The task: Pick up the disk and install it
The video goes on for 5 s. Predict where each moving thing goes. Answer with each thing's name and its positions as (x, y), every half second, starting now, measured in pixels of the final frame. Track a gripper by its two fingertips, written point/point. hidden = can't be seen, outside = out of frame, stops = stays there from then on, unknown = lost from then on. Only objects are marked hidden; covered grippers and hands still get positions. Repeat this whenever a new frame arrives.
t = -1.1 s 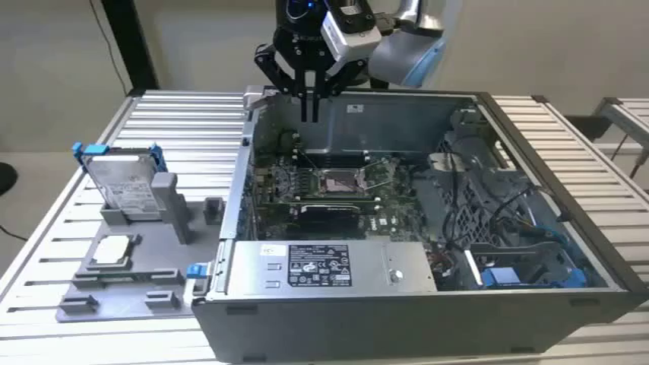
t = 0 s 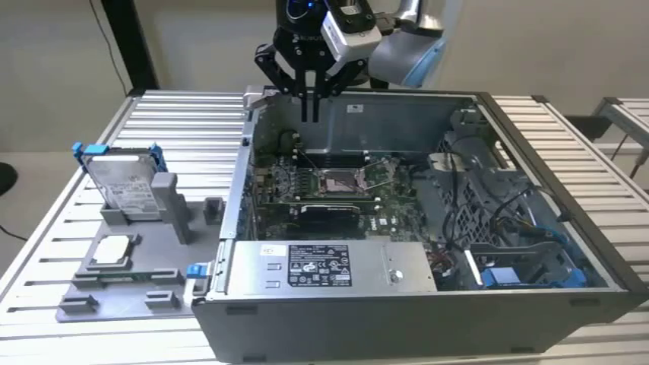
gripper: (312, 118)/(312, 118) (312, 118)/(312, 118) (313, 118)/(313, 118) (312, 118)/(312, 118) (302, 117)/(302, 117) (288, 117)/(288, 117) (273, 117)/(273, 117) (258, 117)/(258, 117) (243, 117)/(243, 117) (228, 117)/(228, 117) (211, 117)/(211, 117)

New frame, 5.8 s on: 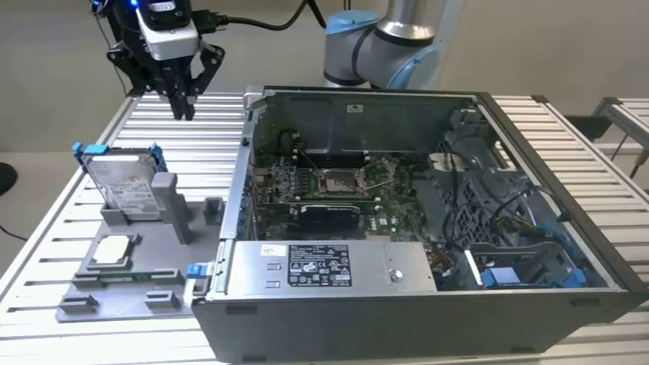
gripper: (185, 115)/(185, 115) (169, 115)/(169, 115) (151, 115)/(151, 115) (137, 116)/(137, 116) (126, 116)/(126, 116) (116, 117)/(116, 117) (108, 117)/(108, 117) (102, 119)/(102, 119) (97, 121)/(97, 121) (90, 121)/(90, 121) (80, 121)/(80, 121)

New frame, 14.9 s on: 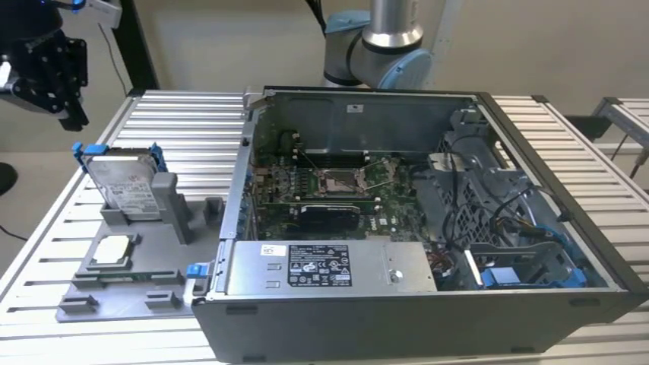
gripper: (76, 125)/(76, 125) (77, 126)/(77, 126) (77, 126)/(77, 126) (77, 126)/(77, 126) (84, 99)/(60, 138) (84, 99)/(60, 138) (84, 100)/(60, 138) (87, 105)/(63, 143) (90, 110)/(67, 149) (93, 115)/(71, 154) (96, 120)/(74, 159)

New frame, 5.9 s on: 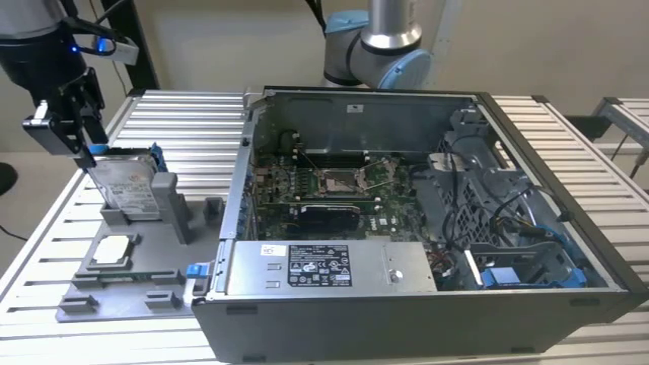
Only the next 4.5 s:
gripper: (100, 129)/(80, 168) (103, 134)/(83, 174) (105, 139)/(86, 178) (107, 144)/(89, 183) (109, 148)/(91, 188) (111, 152)/(94, 192) (111, 152)/(94, 192) (106, 177)/(106, 177) stops

